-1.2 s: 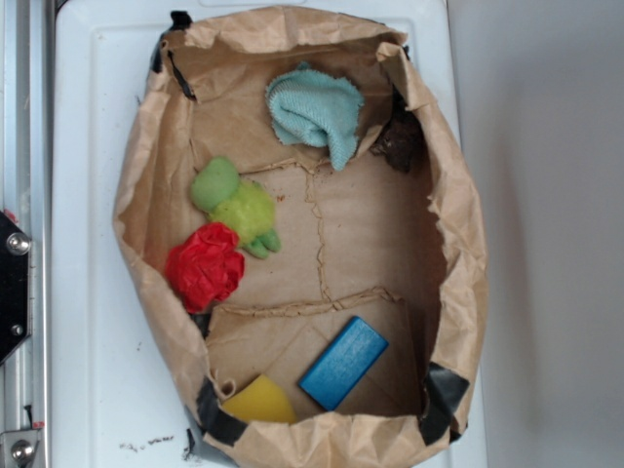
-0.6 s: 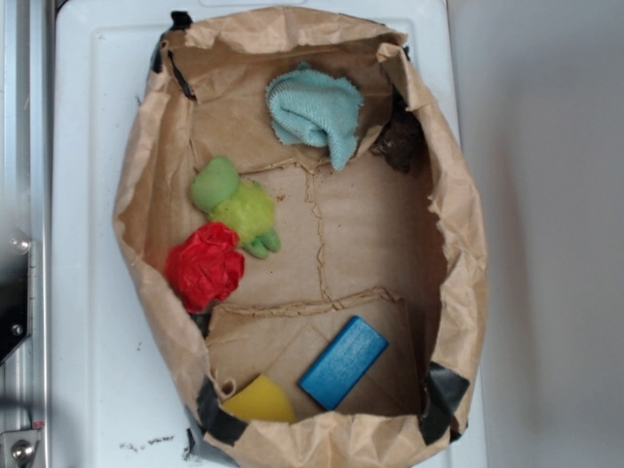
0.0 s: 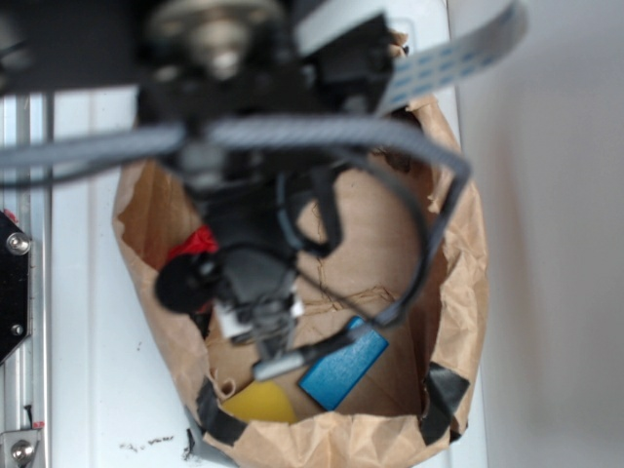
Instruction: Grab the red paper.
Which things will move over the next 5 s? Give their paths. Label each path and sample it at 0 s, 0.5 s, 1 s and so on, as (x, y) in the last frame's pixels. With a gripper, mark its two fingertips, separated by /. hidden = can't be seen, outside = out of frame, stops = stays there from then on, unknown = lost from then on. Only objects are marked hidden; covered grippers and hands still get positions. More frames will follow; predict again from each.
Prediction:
black robot gripper: (255, 273)/(278, 185) (261, 259)/(277, 175) (202, 275)/(226, 195) (202, 266)/(228, 192) (221, 261)/(245, 188) (240, 256)/(262, 184) (224, 278)/(246, 204) (217, 298)/(242, 224) (225, 312)/(252, 239) (227, 321)/(253, 247) (218, 327)/(246, 255)

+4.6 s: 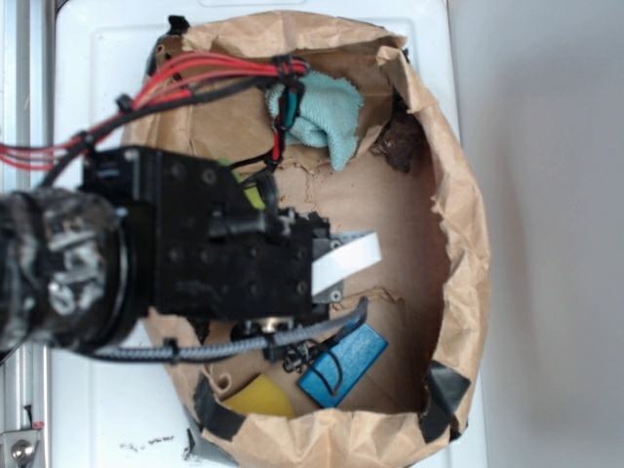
red crumpled paper: hidden hidden hidden (197, 282) (197, 282) (195, 282) (189, 281) hidden hidden hidden (257, 207)
black robot gripper: (226, 322)/(253, 249) (216, 326)/(244, 255) (207, 322)/(234, 252) (228, 319)/(255, 245) (231, 308)/(257, 233) (222, 301)/(247, 227) (194, 311)/(217, 244) (182, 309)/(205, 249) (184, 299)/(204, 251) (230, 267)/(245, 224) (273, 232)/(286, 185)

